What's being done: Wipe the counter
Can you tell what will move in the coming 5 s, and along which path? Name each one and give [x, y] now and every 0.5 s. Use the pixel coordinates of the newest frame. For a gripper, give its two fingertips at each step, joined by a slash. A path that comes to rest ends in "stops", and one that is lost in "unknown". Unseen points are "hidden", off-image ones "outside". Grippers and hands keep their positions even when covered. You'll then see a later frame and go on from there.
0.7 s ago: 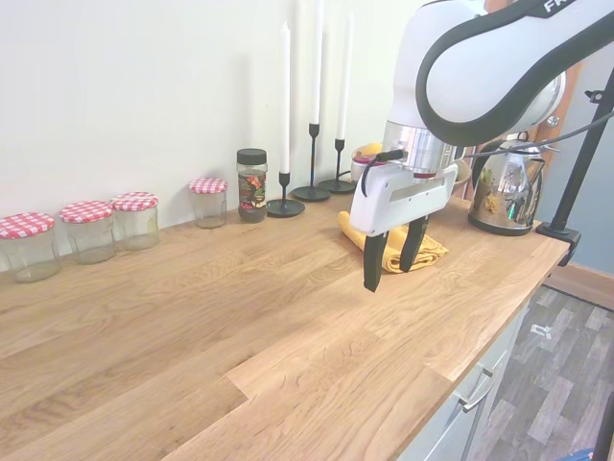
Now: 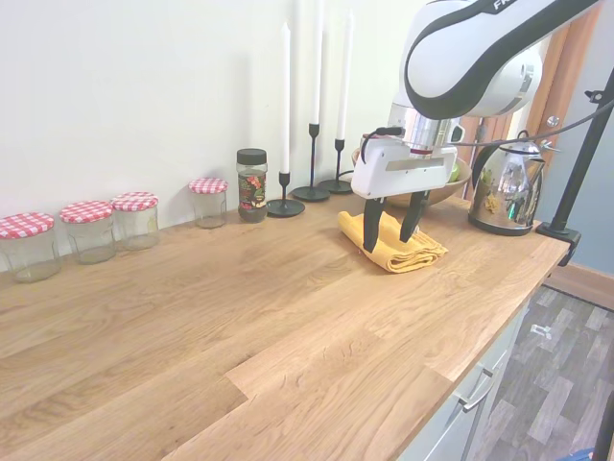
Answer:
folded yellow cloth: [391, 242] [391, 242] [391, 242] [391, 242] [390, 242] [389, 242] [386, 242] [366, 252] [326, 280] [295, 317] [278, 342]
white robot gripper with black fingers: [368, 252]/[403, 241] [371, 248]/[405, 238] [374, 243]/[407, 235] [376, 241]/[406, 234] [377, 242]/[401, 234] [379, 242]/[396, 234] [378, 242]/[391, 236] [359, 252]/[371, 244] [318, 278]/[332, 267] [287, 311]/[300, 297] [269, 333]/[282, 317]

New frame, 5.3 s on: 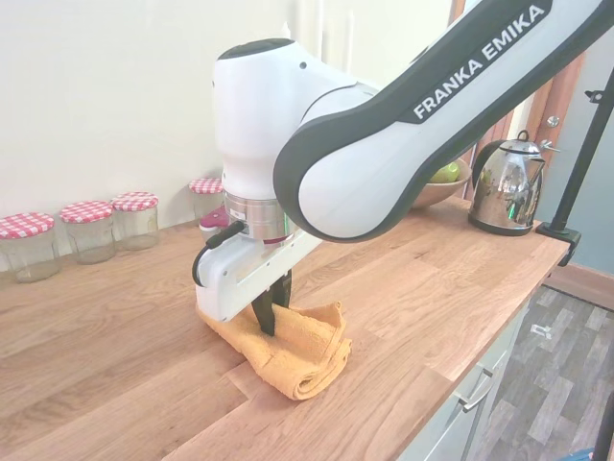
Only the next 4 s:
folded yellow cloth: [278, 344] [303, 308] [339, 281] [375, 253] [396, 240] [398, 239] [404, 239] stops
white robot gripper with black fingers: [270, 335]/[282, 319] [296, 303]/[308, 289] [333, 278]/[345, 267] [369, 253]/[382, 245] [390, 241]/[403, 234] [392, 240]/[405, 233] [397, 240]/[413, 233] [399, 231]/[422, 229] [405, 217]/[434, 216]

